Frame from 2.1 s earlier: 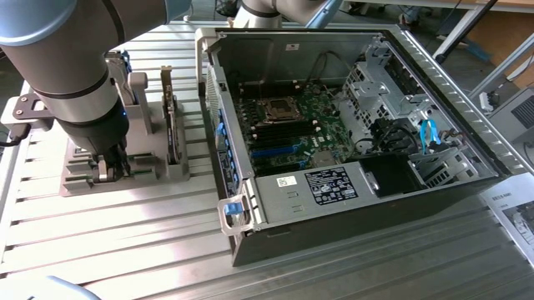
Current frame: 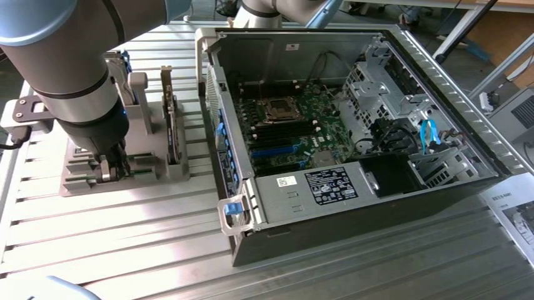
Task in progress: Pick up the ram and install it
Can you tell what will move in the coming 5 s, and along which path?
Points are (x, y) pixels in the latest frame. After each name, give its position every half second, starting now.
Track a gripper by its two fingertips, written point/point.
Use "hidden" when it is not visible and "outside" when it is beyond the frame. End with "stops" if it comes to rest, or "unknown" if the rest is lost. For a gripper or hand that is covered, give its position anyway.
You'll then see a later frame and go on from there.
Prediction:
green RAM stick: (110, 176) (110, 175) (110, 175) (109, 174) (109, 173) (109, 172) (108, 170) (107, 168) (106, 167) (105, 165) (103, 163)
black robot gripper: (124, 174)/(124, 172) (124, 174)/(124, 171) (123, 173)/(123, 171) (123, 173)/(123, 170) (123, 171)/(123, 169) (122, 170)/(122, 167) (121, 168)/(121, 165) (120, 165)/(120, 163) (119, 163)/(119, 161) stops

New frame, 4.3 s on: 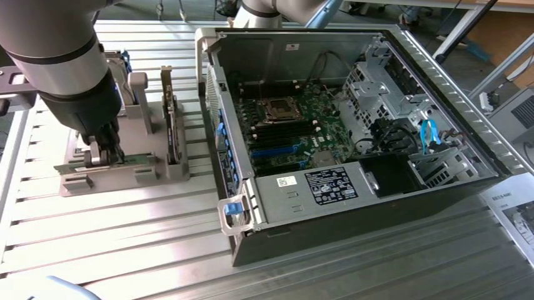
green RAM stick: (105, 166) (103, 164) (102, 163) (101, 162) (100, 160) (98, 158) (97, 157) (96, 156) (96, 154) stops
black robot gripper: (118, 163)/(118, 160) (117, 161)/(117, 158) (117, 159)/(117, 157) (116, 158)/(116, 156) (115, 157)/(115, 155) (113, 156)/(113, 153) (112, 155)/(112, 152) (111, 153)/(111, 151) (111, 152)/(111, 149) stops

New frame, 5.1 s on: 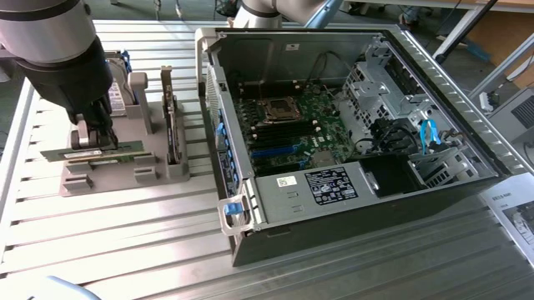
green RAM stick: (93, 151) (93, 150) (91, 148) (90, 147) (89, 145) (88, 142) (86, 140) (85, 138) (84, 136) stops
black robot gripper: (109, 148)/(109, 146) (109, 147)/(109, 144) (107, 145)/(107, 143) (106, 143)/(106, 141) (105, 141)/(105, 139) (104, 139)/(104, 137) (103, 137)/(103, 134) (102, 135)/(102, 132) (101, 133)/(101, 131) stops

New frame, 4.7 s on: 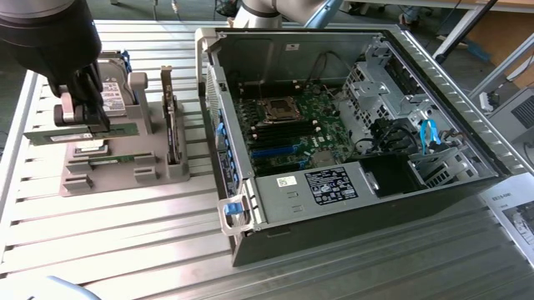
green RAM stick: (83, 134) (82, 133) (76, 124) (71, 116) (65, 108) (65, 108) (64, 107) (67, 106) (80, 106) (93, 105) (107, 104)
black robot gripper: (99, 131)/(99, 128) (98, 129)/(98, 127) (94, 120)/(94, 118) (90, 112)/(90, 109) (86, 103)/(86, 101) (86, 103)/(86, 101) (85, 103)/(85, 100) (88, 102)/(88, 100) (100, 101)/(100, 99) (113, 101)/(113, 98) (127, 99)/(127, 97)

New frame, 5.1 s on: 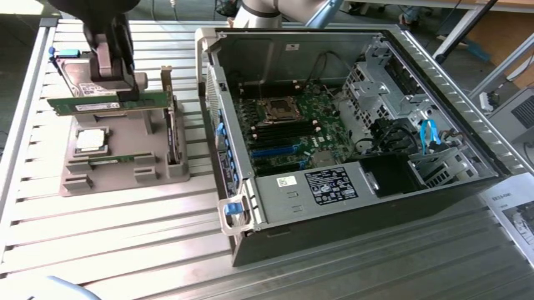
green RAM stick: (109, 103) (120, 103) (130, 102) (139, 102) (151, 101) (165, 100) (181, 99) (195, 97) (206, 96) (220, 95) (233, 95)
black robot gripper: (129, 99)/(129, 97) (139, 99)/(139, 96) (149, 98)/(149, 96) (158, 97)/(158, 95) (171, 97)/(171, 94) (185, 95)/(185, 93) (200, 95)/(200, 92) (214, 93)/(214, 91) (225, 93)/(225, 91) (239, 92)/(239, 90) (251, 91)/(251, 89)

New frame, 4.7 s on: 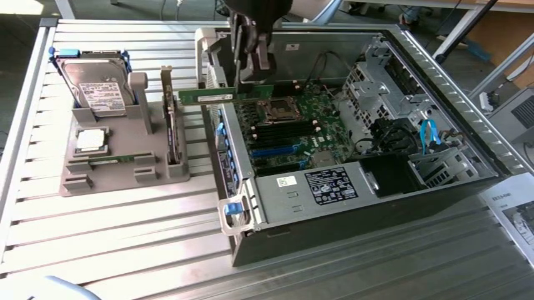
green RAM stick: (226, 95) (237, 94) (248, 93) (259, 92) (269, 92) (278, 91) (288, 91) (298, 90) (306, 89) (310, 89) (312, 88)
black robot gripper: (244, 92)/(244, 89) (256, 91)/(256, 88) (267, 90)/(267, 88) (278, 89)/(278, 87) (288, 88)/(287, 86) (298, 88)/(297, 85) (308, 87)/(307, 84) (317, 86)/(316, 84) (325, 86)/(325, 83) (329, 85)/(328, 83) (331, 85)/(330, 82)

